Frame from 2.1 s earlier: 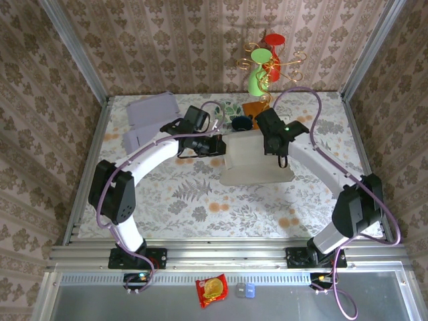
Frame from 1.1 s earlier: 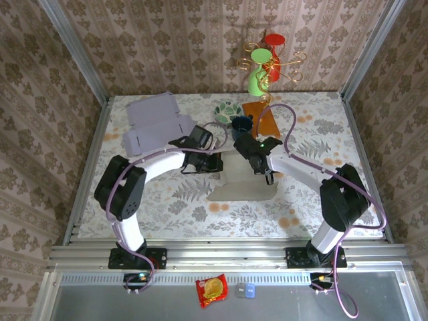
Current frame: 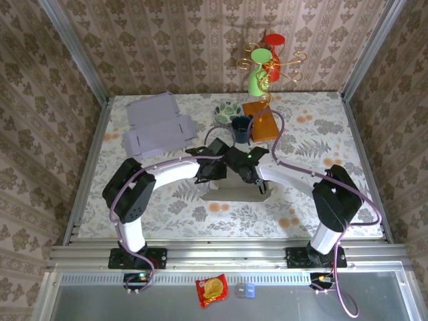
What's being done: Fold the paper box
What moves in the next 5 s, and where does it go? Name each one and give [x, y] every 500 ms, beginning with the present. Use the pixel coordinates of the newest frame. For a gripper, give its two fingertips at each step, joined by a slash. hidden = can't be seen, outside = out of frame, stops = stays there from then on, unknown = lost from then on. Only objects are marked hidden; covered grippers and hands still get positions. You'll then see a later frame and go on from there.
white paper box: [238, 183] [237, 186] [237, 189] [239, 188] [256, 175] [260, 175] [259, 180] [257, 179] [257, 179] [257, 179] [257, 174]
robot's left gripper: [218, 174]/[218, 174] [215, 173]/[215, 173] [207, 175]/[220, 175] [206, 172]/[218, 171] [185, 157]/[196, 154] [200, 178]/[208, 177] [214, 184]/[222, 184] [219, 183]/[227, 182] [222, 178]/[230, 177] [219, 167]/[228, 167] [209, 166]/[217, 165]
robot's right gripper: [268, 170]/[268, 170] [266, 174]/[267, 174] [266, 173]/[267, 173] [268, 173]/[268, 173] [284, 185]/[285, 185] [276, 196]/[277, 197] [265, 205]/[266, 208] [268, 183]/[274, 195] [276, 167]/[284, 171] [270, 173]/[277, 174] [270, 173]/[273, 173]

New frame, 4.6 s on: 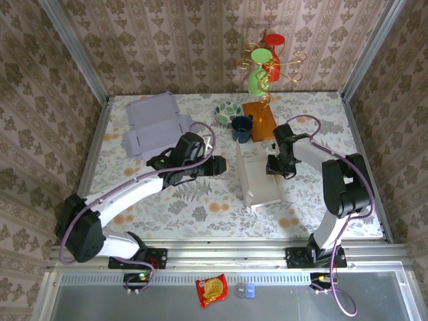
white paper box: [257, 179] [256, 173] [255, 167] [254, 166] [252, 165] [252, 164] [252, 164] [252, 164] [245, 172] [236, 172] [227, 171]
robot's left gripper: [217, 165]/[225, 165] [207, 166]/[216, 166] [203, 168]/[212, 168] [201, 176]/[209, 176] [201, 182]/[209, 182] [211, 187]/[220, 187] [225, 176]/[235, 177] [224, 180]/[230, 181] [218, 181]/[219, 182] [201, 183]/[202, 183] [190, 183]/[198, 184]
robot's right gripper: [270, 173]/[276, 174] [271, 173]/[272, 173] [279, 175]/[279, 176] [266, 185]/[267, 185] [259, 185]/[260, 190] [270, 162]/[274, 173] [293, 160]/[303, 168] [290, 161]/[299, 168] [288, 161]/[298, 168] [279, 161]/[289, 164] [264, 162]/[274, 160]

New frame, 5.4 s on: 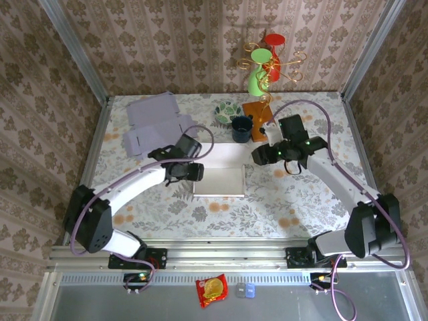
white paper box: [219, 169] [219, 169] [219, 169] [220, 168] [221, 167] [221, 164] [221, 161] [221, 157] [221, 159] stops
robot's left gripper: [185, 171]/[198, 173] [181, 149]/[191, 155] [187, 151]/[192, 154] [192, 150]/[193, 151] [194, 151]/[194, 151] [193, 148]/[194, 148] [193, 144]/[194, 144] [193, 141]/[195, 141] [195, 146]/[196, 146] stops
robot's right gripper: [254, 156]/[264, 151] [248, 155]/[258, 149] [244, 155]/[253, 150] [246, 153]/[252, 150] [247, 151]/[250, 149] [247, 150]/[247, 150] [245, 147]/[245, 147] [242, 140]/[242, 140] [243, 149]/[244, 149] stops

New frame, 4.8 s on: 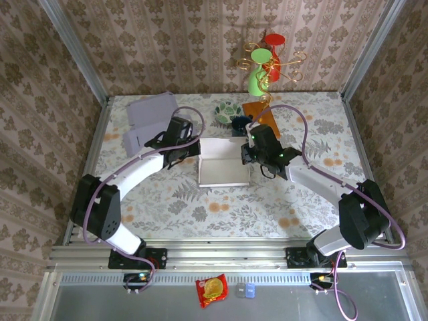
white paper box: [224, 162] [223, 159] [227, 166] [230, 169] [230, 169] [231, 169] [229, 173] [229, 175] [230, 173] stops
robot's left gripper: [197, 146]/[197, 146] [199, 154]/[199, 154] [203, 160]/[203, 160] [204, 164]/[204, 164] [204, 164]/[204, 164] [203, 164]/[204, 164] [197, 168]/[207, 168] [189, 169]/[202, 166] [197, 173]/[207, 167] [201, 175]/[209, 170] [204, 175]/[210, 171]
robot's right gripper: [244, 148]/[244, 148] [246, 156]/[248, 156] [248, 156]/[259, 161] [243, 151]/[247, 164] [237, 153]/[240, 163] [237, 154]/[238, 159] [238, 157]/[238, 158] [240, 163]/[240, 164] [240, 166]/[240, 167] [241, 169]/[242, 170] [243, 172]/[243, 173]

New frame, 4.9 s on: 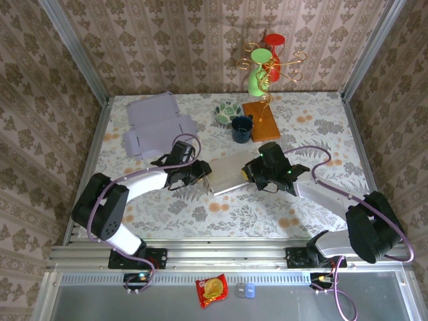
robot's right gripper: [243, 172]/[243, 172] [244, 173]/[244, 174] [245, 175]/[245, 176] [246, 177]/[247, 179] [251, 175]/[260, 185] [260, 160]/[270, 165] [255, 170]/[264, 173] [257, 172]/[259, 173] [256, 173]/[259, 174] [255, 174]/[262, 176] [257, 167]/[265, 172]

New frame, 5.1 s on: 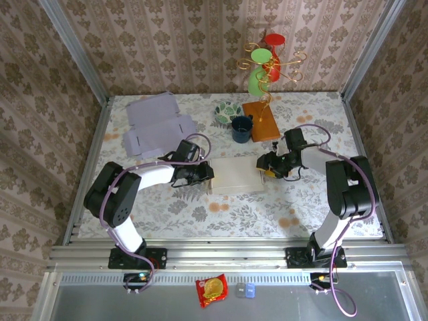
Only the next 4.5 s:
white paper box: [236, 176] [235, 174] [232, 172] [232, 171] [232, 168] [232, 167] [237, 178] [242, 180] [244, 177] [245, 173]
robot's left gripper: [211, 177]/[213, 176] [210, 177]/[211, 177] [208, 177]/[208, 177] [205, 176]/[205, 176] [198, 173]/[203, 172] [210, 172]/[218, 183] [210, 178]/[216, 192] [215, 179]/[219, 191] [224, 178]/[227, 185] [225, 175]/[228, 181]
robot's right gripper: [256, 167]/[264, 172] [253, 168]/[262, 175] [247, 167]/[255, 173] [241, 169]/[249, 175] [241, 162]/[245, 167] [248, 162]/[250, 168] [253, 174]/[254, 181] [254, 178]/[255, 185] [259, 171]/[261, 185] [279, 157]/[279, 175]

